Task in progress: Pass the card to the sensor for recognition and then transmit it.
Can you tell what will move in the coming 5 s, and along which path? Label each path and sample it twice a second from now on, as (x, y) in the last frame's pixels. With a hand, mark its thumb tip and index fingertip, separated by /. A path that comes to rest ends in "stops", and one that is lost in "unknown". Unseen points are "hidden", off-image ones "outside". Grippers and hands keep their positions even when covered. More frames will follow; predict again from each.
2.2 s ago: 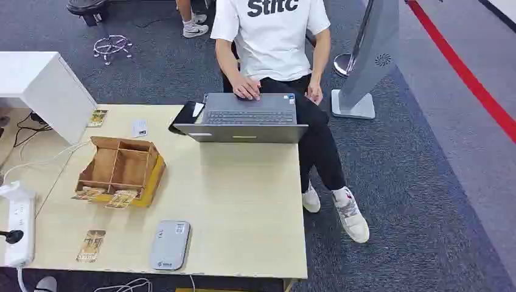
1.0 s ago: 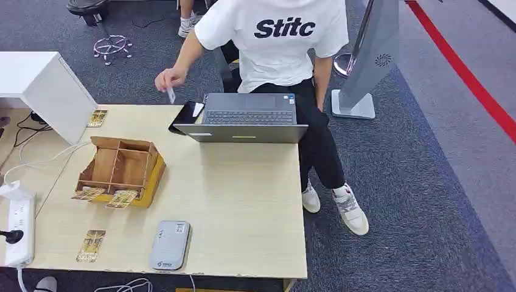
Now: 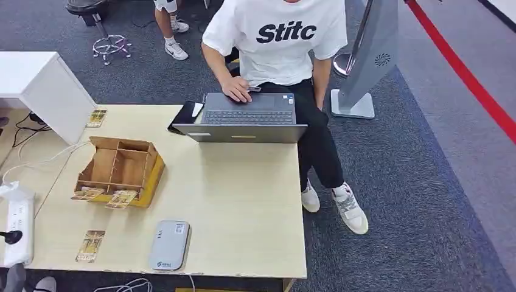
white ID card: (252, 89) (253, 90) (194, 90) (123, 134) (123, 127) (139, 156) (155, 204) (162, 248) (167, 261) (164, 242) (154, 180)
grey robot hand: (19, 265)/(1, 273) (83, 203)/(19, 157) (114, 145)/(96, 86) (122, 142)/(119, 84) (126, 131)/(126, 113) (140, 160)/(140, 151) (156, 209)/(157, 200) (165, 255)/(169, 246) (168, 272)/(172, 262) (169, 249)/(172, 240) (157, 183)/(159, 174)
human hand on the left: (248, 86)/(251, 100) (249, 87)/(252, 101) (192, 84)/(195, 95) (127, 125)/(137, 127) (126, 121)/(135, 125) (192, 91)/(195, 97) (244, 78)/(245, 86) (258, 89)/(259, 100) (258, 89)/(258, 100) (256, 87)/(256, 98) (222, 73)/(218, 83)

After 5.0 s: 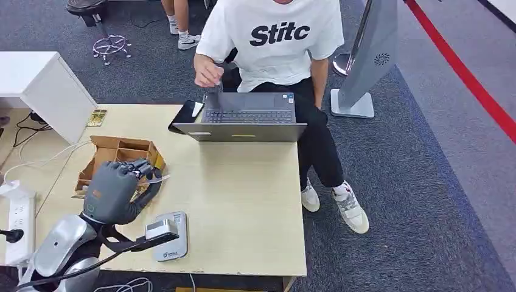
white ID card: (154, 180) (144, 158) (135, 137) (145, 128) (149, 125) stops
grey robot hand: (157, 183)/(159, 174) (147, 168)/(149, 151) (137, 154)/(140, 127) (137, 176)/(142, 133) (132, 221)/(144, 181) (127, 226)/(138, 186) (123, 220)/(130, 179) (118, 213)/(121, 170) (119, 211)/(118, 168) (124, 208)/(125, 174) (120, 198)/(121, 185)
human hand on the left: (222, 73)/(218, 83) (194, 95)/(185, 101) (166, 117)/(152, 119) (161, 114)/(151, 121) (137, 113)/(131, 114) (132, 115)/(126, 113) (133, 117)/(127, 113) (134, 118)/(127, 114) (134, 118)/(127, 114) (142, 132)/(124, 135) (145, 137)/(123, 142)

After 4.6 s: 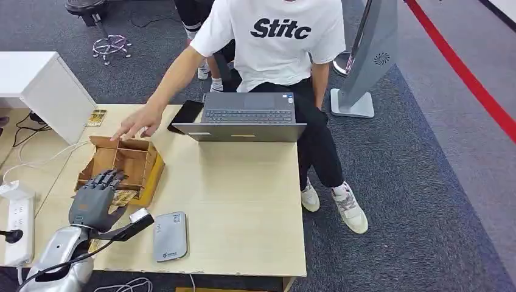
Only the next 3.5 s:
gold hotel card: (122, 198) (123, 193) (94, 144) (110, 131) (123, 122) (131, 123) stops
grey robot hand: (125, 207)/(127, 176) (119, 195)/(119, 187) (97, 148)/(97, 140) (98, 150)/(87, 123) (88, 162)/(69, 125) (39, 213)/(21, 199) outside outside
human hand on the left: (143, 136)/(123, 140) (145, 138)/(123, 142) (142, 131)/(122, 139) (143, 121)/(127, 125) (147, 110)/(135, 111) (163, 97)/(156, 98) (226, 70)/(220, 73) (277, 66)/(273, 72)
human hand on the right: (317, 108)/(319, 114) (317, 108)/(319, 114) (317, 108)/(319, 114) (317, 108)/(320, 114) (318, 108)/(320, 114) (317, 107)/(319, 114) (323, 110)/(327, 119) (304, 90)/(306, 99)

